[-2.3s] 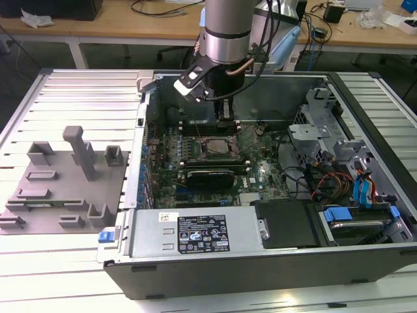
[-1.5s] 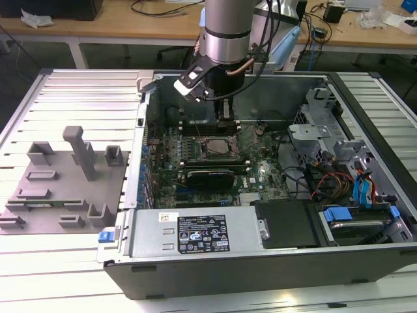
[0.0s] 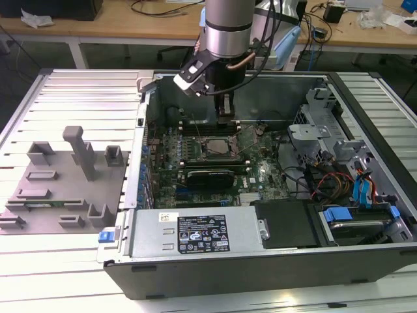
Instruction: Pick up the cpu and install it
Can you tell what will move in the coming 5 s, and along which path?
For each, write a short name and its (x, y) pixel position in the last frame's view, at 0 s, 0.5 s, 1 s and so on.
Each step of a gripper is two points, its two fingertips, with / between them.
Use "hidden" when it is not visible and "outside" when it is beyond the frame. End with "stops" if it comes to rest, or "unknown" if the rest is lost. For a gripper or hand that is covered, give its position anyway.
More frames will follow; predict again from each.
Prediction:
gripper: (221, 130)/(221, 130) (221, 128)/(221, 128) (221, 127)/(221, 127) (221, 127)/(221, 127) (238, 127)/(238, 127) (242, 127)/(242, 127) (250, 127)/(250, 126) (258, 127)/(258, 126) (264, 127)/(264, 127) stops

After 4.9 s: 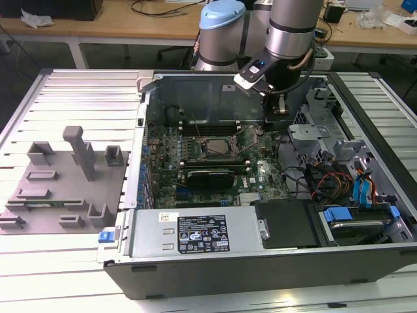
metal CPU socket load plate: (246, 139) (246, 139) (245, 139) (245, 138) (245, 138) (244, 138) (244, 138) (241, 137) (238, 136) (236, 136) (232, 138)
gripper: (265, 129)/(265, 129) (265, 132)/(264, 131) (263, 135)/(263, 135) (263, 137)/(263, 137) (262, 138)/(262, 138) (262, 138)/(262, 138) (258, 138)/(258, 138) (254, 138)/(254, 138) (251, 138)/(251, 138) (249, 138)/(248, 137) (245, 137)/(245, 137)

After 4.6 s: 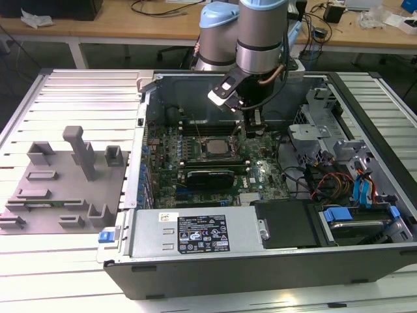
metal CPU socket load plate: (235, 136) (231, 138) (228, 141) (224, 144) (220, 146) stops
gripper: (248, 138)/(248, 137) (243, 137)/(243, 137) (238, 137)/(238, 137) (237, 137)/(237, 137) (231, 138)/(231, 138) (229, 138)/(229, 138) (226, 139)/(226, 139) (223, 140)/(223, 140) stops

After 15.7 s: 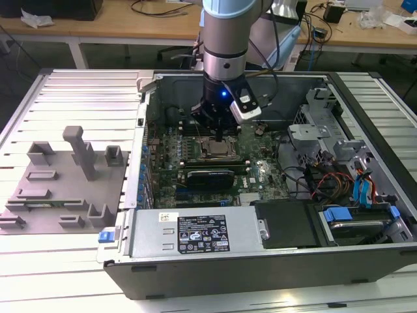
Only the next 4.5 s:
gripper: (218, 141)/(218, 141) (214, 143)/(214, 143) (212, 144)/(212, 144) (212, 144)/(212, 144) (210, 144)/(210, 144) (207, 145)/(206, 145) (206, 147)/(206, 147) stops

